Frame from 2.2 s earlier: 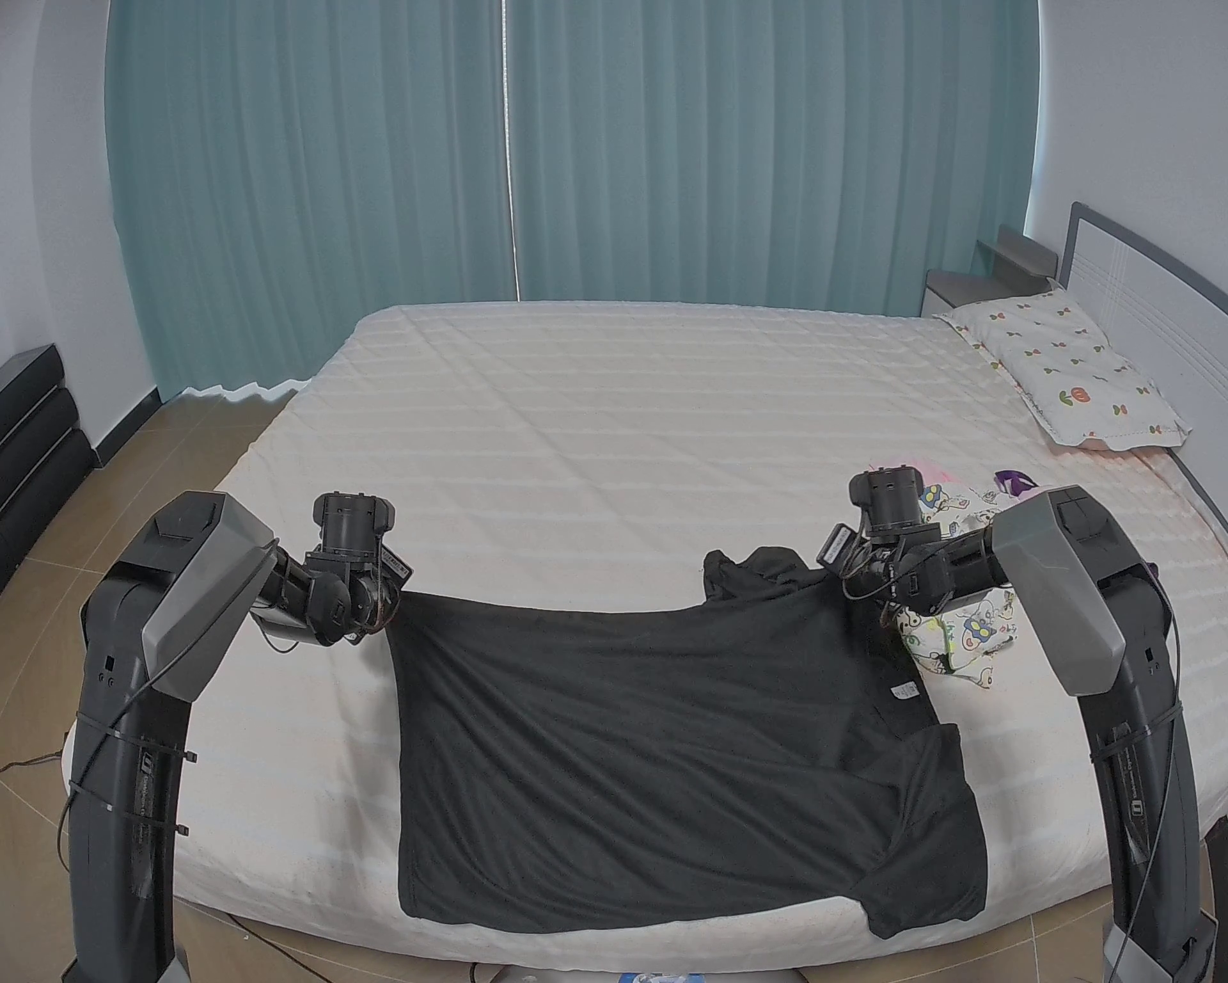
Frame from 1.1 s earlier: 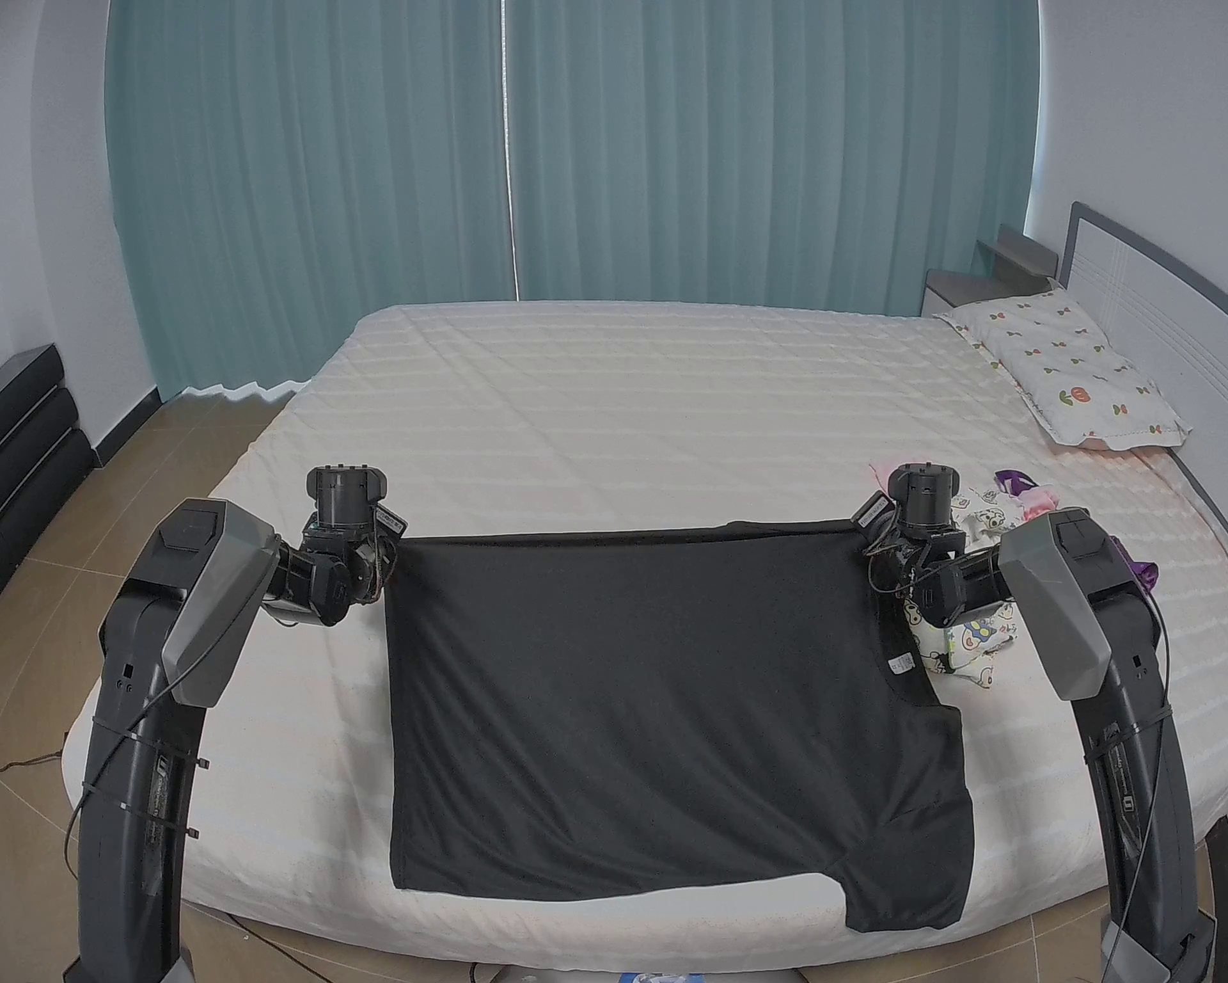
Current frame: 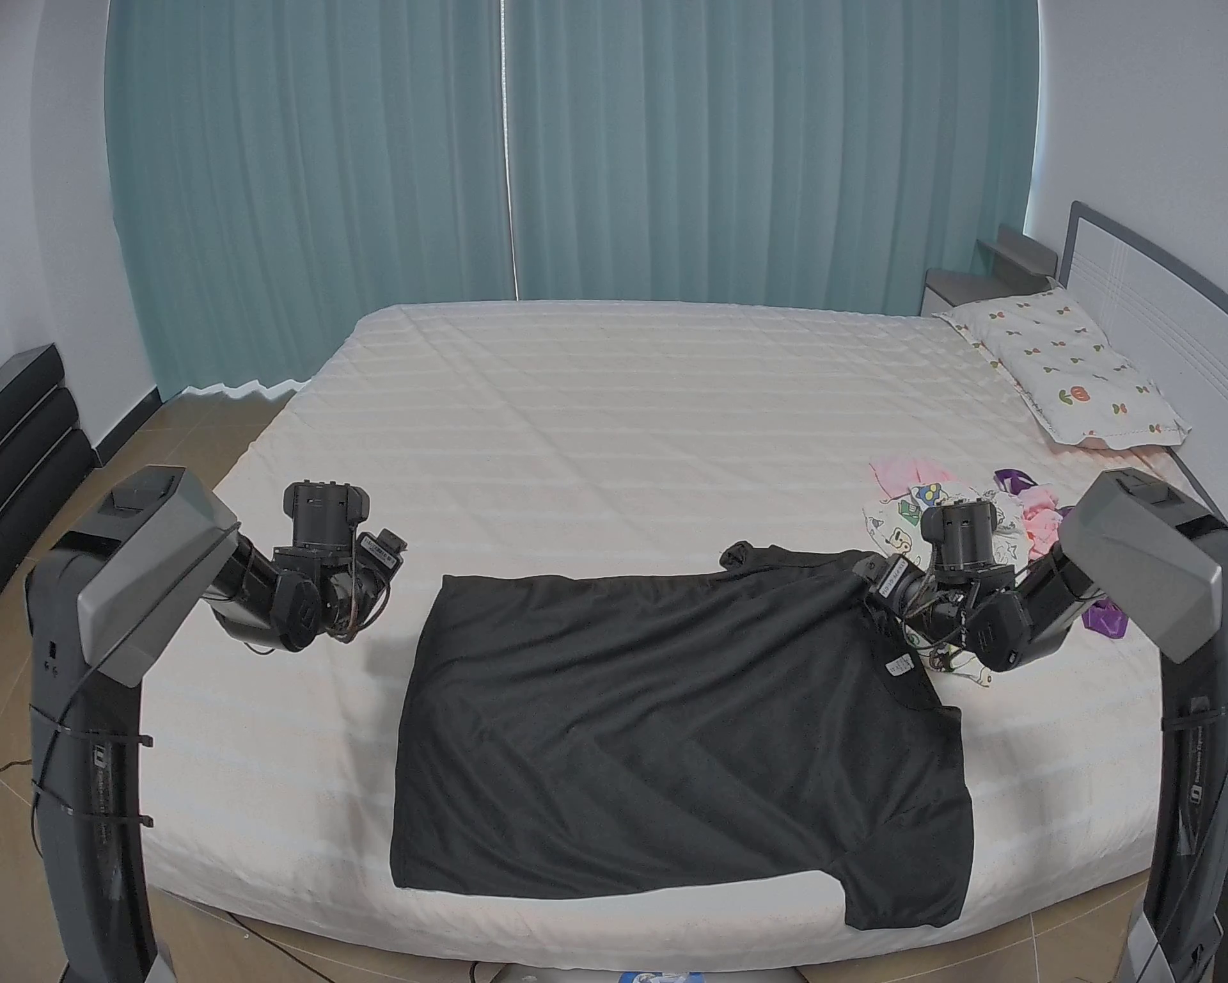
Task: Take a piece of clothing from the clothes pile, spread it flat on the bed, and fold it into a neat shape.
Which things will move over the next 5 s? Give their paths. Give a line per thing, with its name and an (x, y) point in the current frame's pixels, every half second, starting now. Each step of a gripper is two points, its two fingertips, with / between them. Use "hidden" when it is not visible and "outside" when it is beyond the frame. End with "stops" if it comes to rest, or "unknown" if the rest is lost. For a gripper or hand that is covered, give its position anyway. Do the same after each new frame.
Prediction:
black T-shirt: (687, 730) (687, 680) (687, 675) (687, 671) (687, 666) (687, 662) (687, 660) stops
robot's left gripper: (361, 622)/(405, 557) (378, 746)/(435, 682) (406, 794)/(476, 744) (400, 801)/(474, 763) (434, 782)/(448, 776) (422, 762)/(426, 759) (417, 754)/(420, 751) stops
robot's right gripper: (862, 572)/(919, 618) (871, 642)/(929, 694) (883, 676)/(936, 729) (883, 692)/(937, 743) (883, 692)/(937, 743) (886, 698)/(946, 740) (904, 705)/(963, 737) (898, 719)/(955, 746) (929, 690)/(932, 692) (911, 677)/(957, 704) (900, 744)/(956, 765)

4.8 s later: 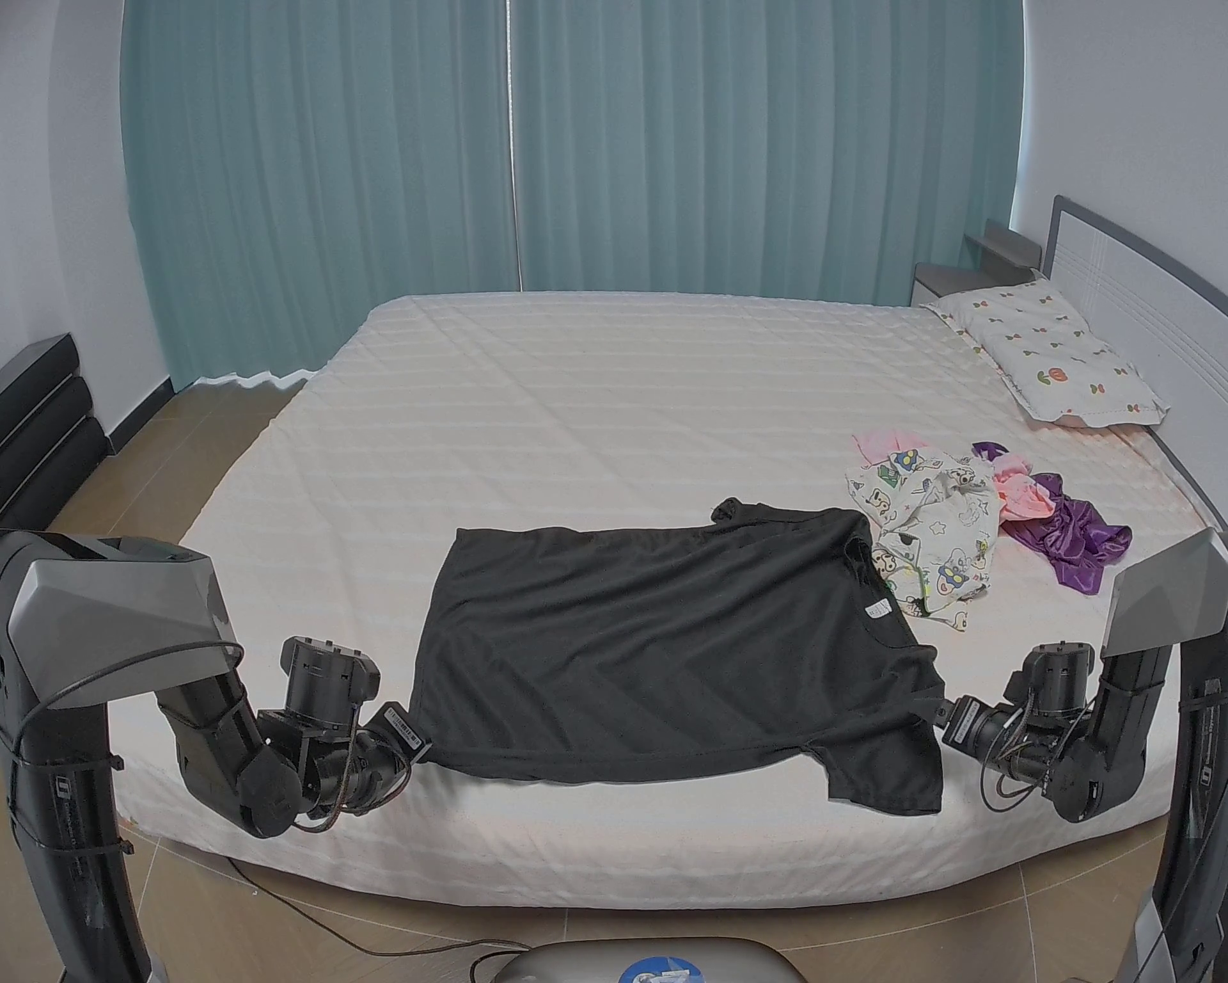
black T-shirt: (683, 653) (683, 653) (683, 653) (683, 653) (681, 664) (678, 694) (675, 723) (674, 731) (677, 707) (679, 683) (677, 687)
robot's left gripper: (418, 751)/(421, 747) (417, 749)/(420, 746) (417, 748)/(420, 744) (408, 745)/(411, 742) (391, 773)/(395, 770) (383, 817)/(388, 815) (368, 861)/(374, 860) (365, 886)/(371, 885) (366, 796)/(371, 795) (358, 754)/(363, 752) (367, 737)/(372, 734)
robot's right gripper: (914, 710)/(967, 739) (887, 770)/(946, 788) (919, 784)/(923, 785) (939, 788)/(943, 789) (963, 812)/(967, 813) (974, 840)/(978, 840) (994, 863)/(998, 863) (1010, 869)/(1014, 868) (1016, 745)/(1019, 745) (1004, 683)/(1008, 683) (975, 646)/(978, 647)

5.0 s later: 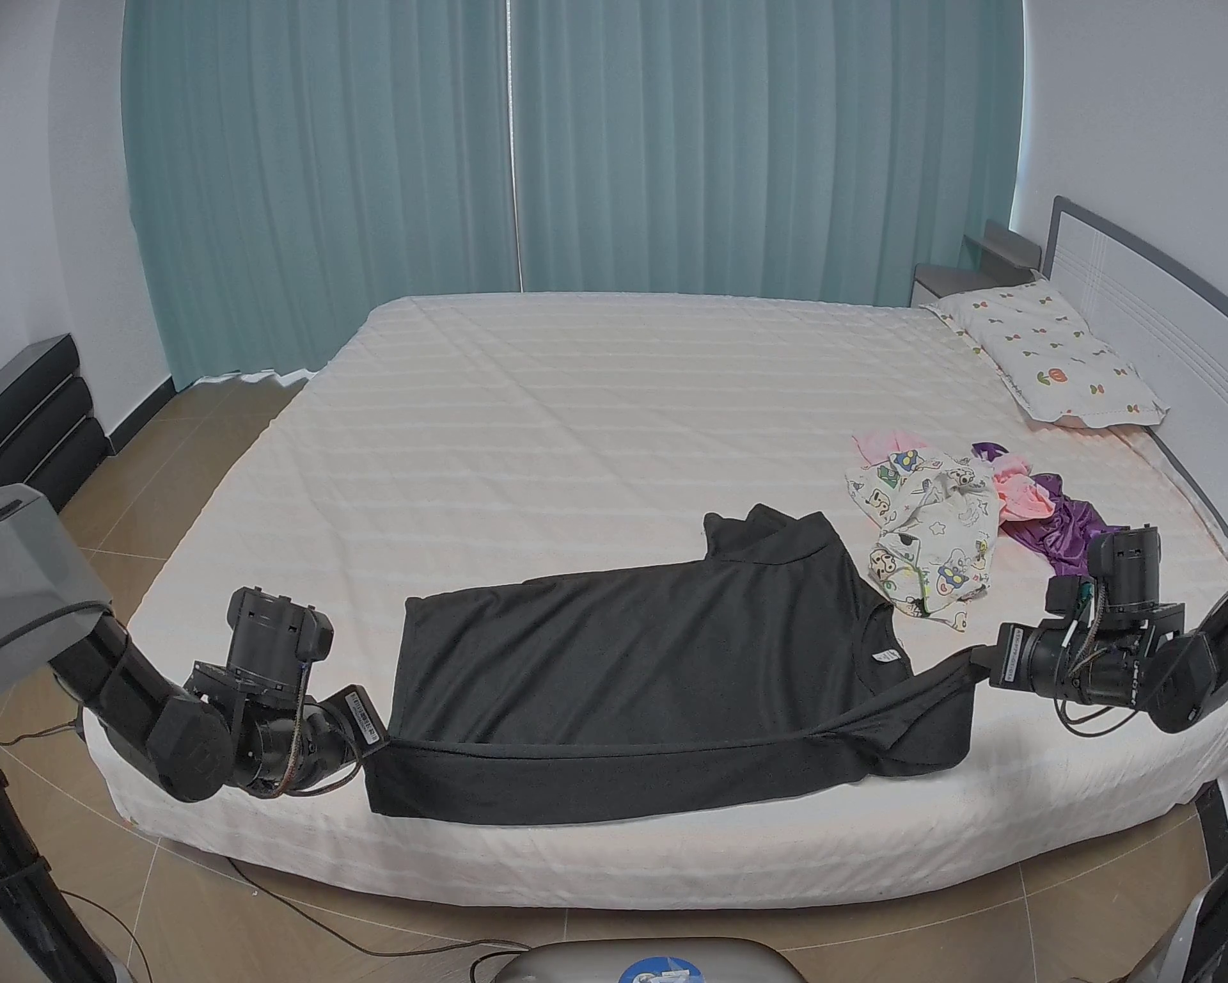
robot's left gripper: (367, 737)/(372, 734) (376, 718)/(380, 716) (382, 718)/(386, 715) (391, 706)/(394, 703) (396, 704)/(405, 698) (362, 727)/(423, 675) (371, 733)/(418, 659) stops
robot's right gripper: (975, 646)/(978, 647) (943, 631)/(946, 632) (916, 624)/(920, 625) (925, 615)/(929, 616) (908, 624)/(922, 633) (882, 612)/(930, 663) (849, 629)/(897, 684) (835, 640)/(884, 693) (866, 665)/(868, 668) (875, 659)/(878, 662) (887, 664)/(890, 667)

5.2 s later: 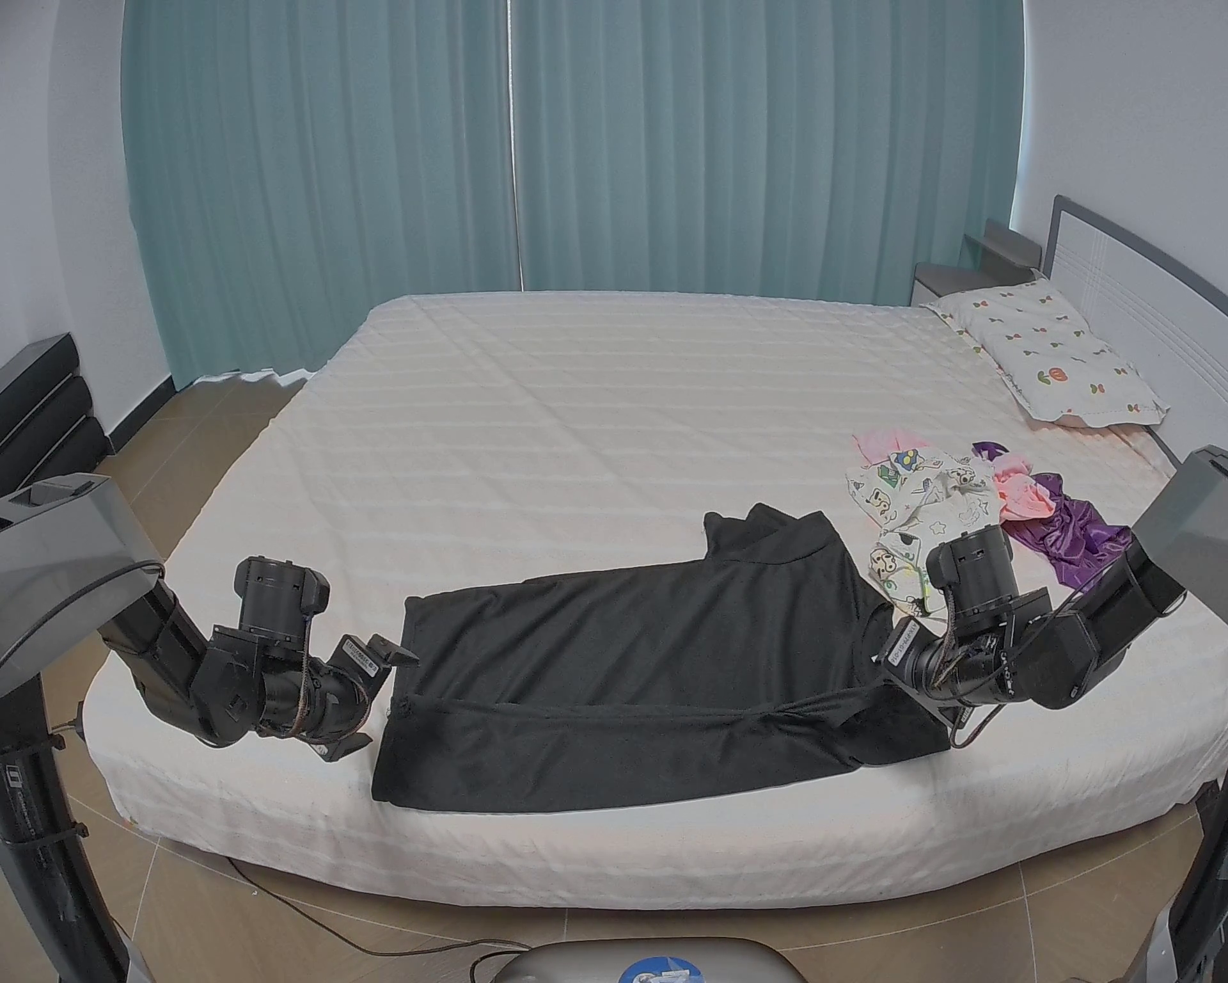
black T-shirt: (668, 680) (668, 680) (668, 680) (668, 680) (668, 680) (668, 680) (668, 680) (668, 692) (669, 713) (670, 733) (670, 733)
robot's left gripper: (371, 736)/(417, 662) (371, 738)/(416, 665) (371, 740)/(417, 667) (372, 740)/(417, 667) (370, 741)/(416, 668) (364, 740)/(409, 667) (370, 720)/(415, 649) (365, 734)/(416, 669) (368, 742)/(423, 681) (374, 756)/(443, 723) (375, 777)/(445, 752)
robot's right gripper: (892, 678)/(896, 681) (869, 708)/(938, 749) (870, 683)/(937, 726) (854, 652)/(914, 692) (889, 683)/(893, 685) (904, 685)/(908, 689) (880, 661)/(937, 704) (879, 657)/(936, 699) (878, 657)/(935, 699) (876, 659)/(934, 700) (870, 664)/(928, 704)

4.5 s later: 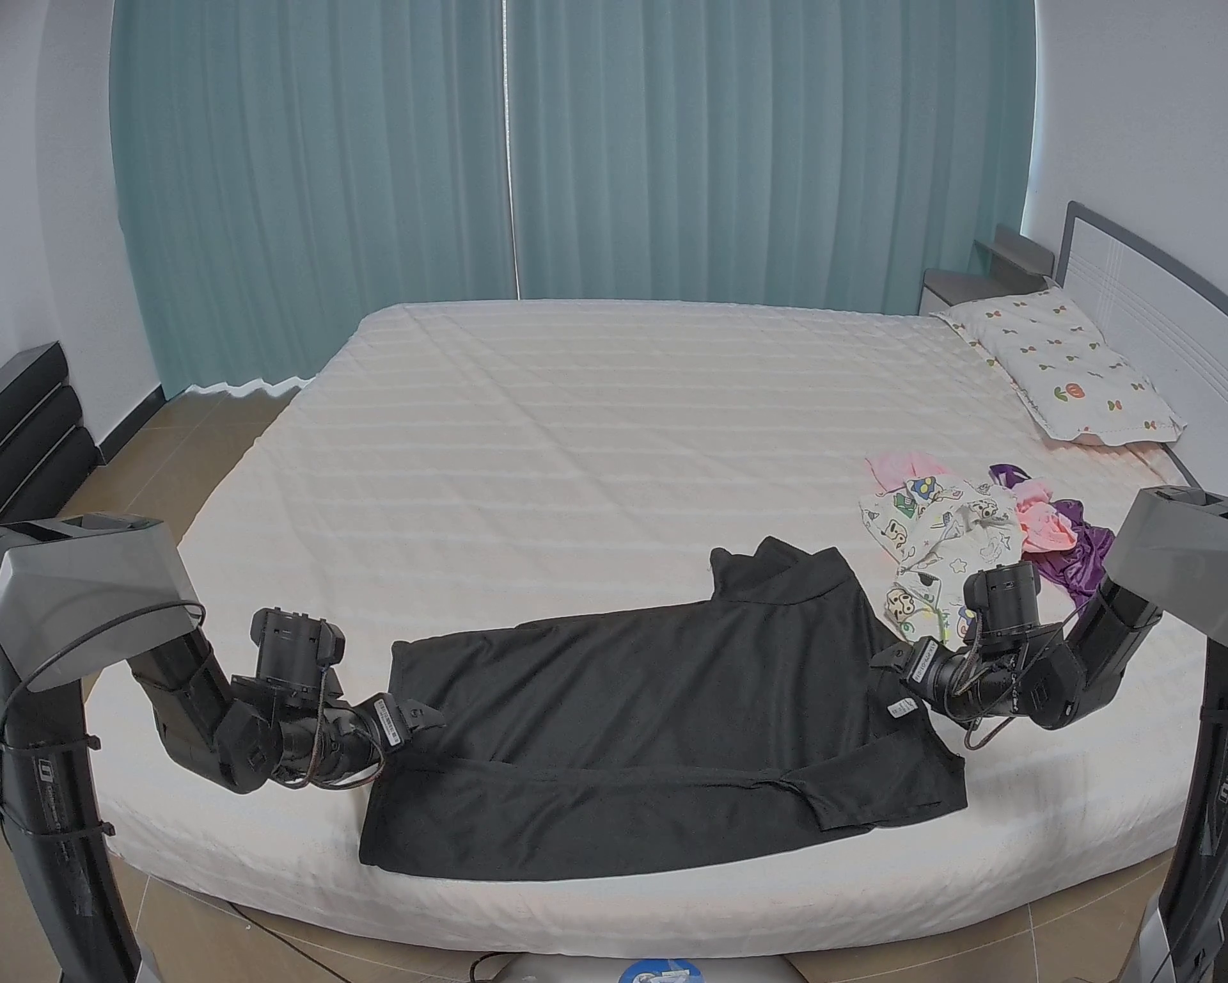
robot's left gripper: (374, 756)/(443, 723) (375, 777)/(445, 752) (391, 776)/(395, 775) (389, 779)/(393, 777) (389, 779)/(394, 778) (390, 777)/(394, 776) (390, 778)/(394, 776) (390, 778)/(394, 776) (372, 788)/(412, 771) (352, 798)/(420, 763) (351, 803)/(420, 770)
robot's right gripper: (876, 659)/(934, 700) (870, 664)/(928, 704) (870, 673)/(928, 712) (871, 688)/(929, 712) (861, 717)/(917, 732) (891, 735)/(897, 737) (907, 716)/(910, 717) (906, 700)/(909, 701) (884, 702)/(914, 715) (882, 678)/(932, 708) (882, 676)/(932, 706)

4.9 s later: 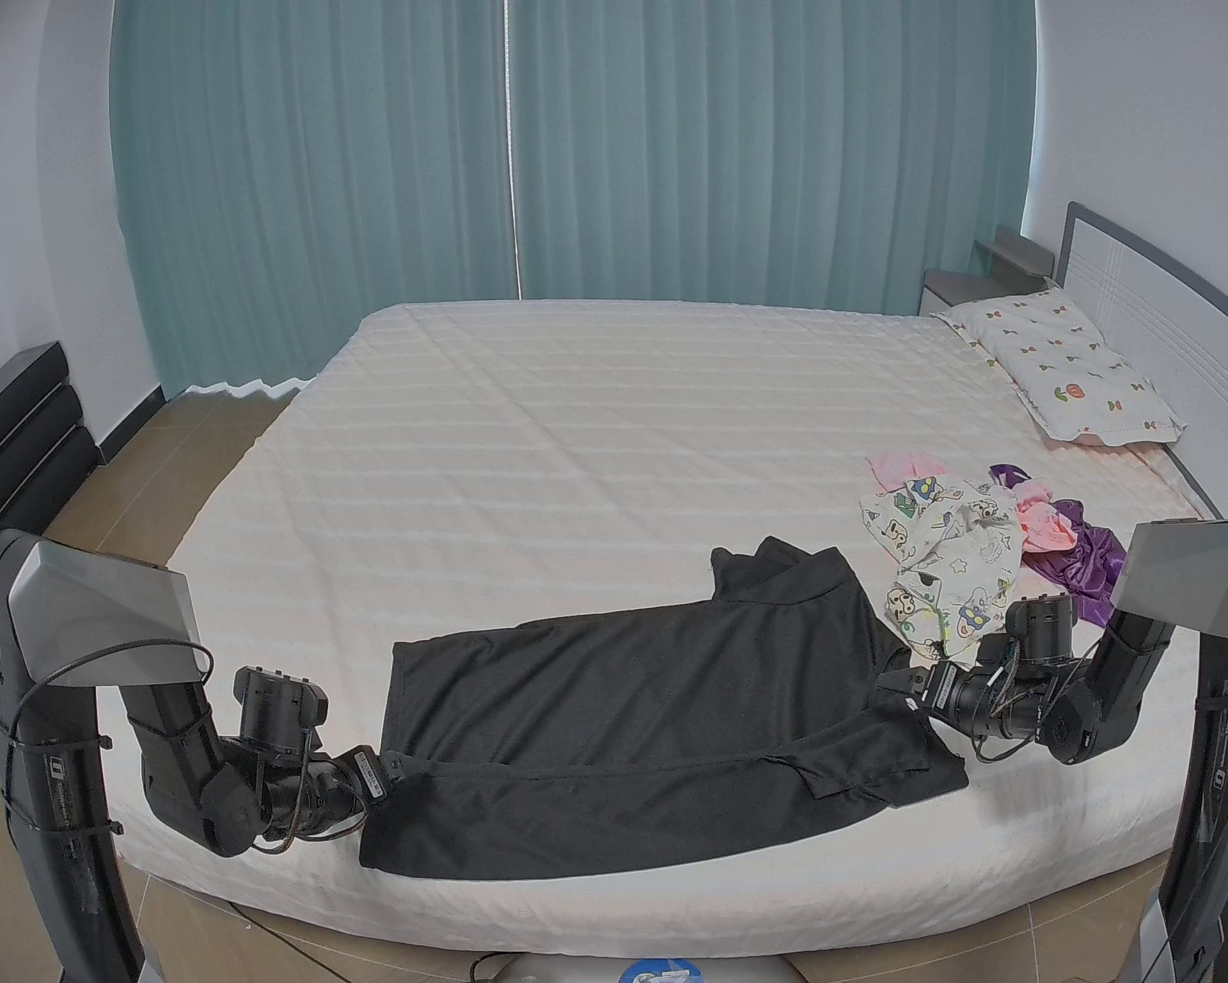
black T-shirt: (668, 731) (654, 723) (641, 714) (641, 720) (641, 749) stops
robot's left gripper: (351, 802)/(420, 768) (349, 804)/(417, 770) (340, 786)/(409, 751) (331, 758)/(398, 720) (331, 706)/(391, 658) (336, 686)/(396, 640) (353, 675)/(412, 639) (356, 680)/(414, 646) (377, 672)/(380, 670) (366, 661)/(369, 658) (365, 668)/(368, 665)
robot's right gripper: (883, 676)/(932, 706) (881, 679)/(932, 709) (881, 681)/(931, 711) (883, 678)/(934, 708) (878, 676)/(930, 706) (876, 678)/(928, 708) (869, 681)/(922, 710) (865, 681)/(918, 709) (860, 669)/(914, 697) (831, 598)/(889, 626) (798, 581)/(863, 591)

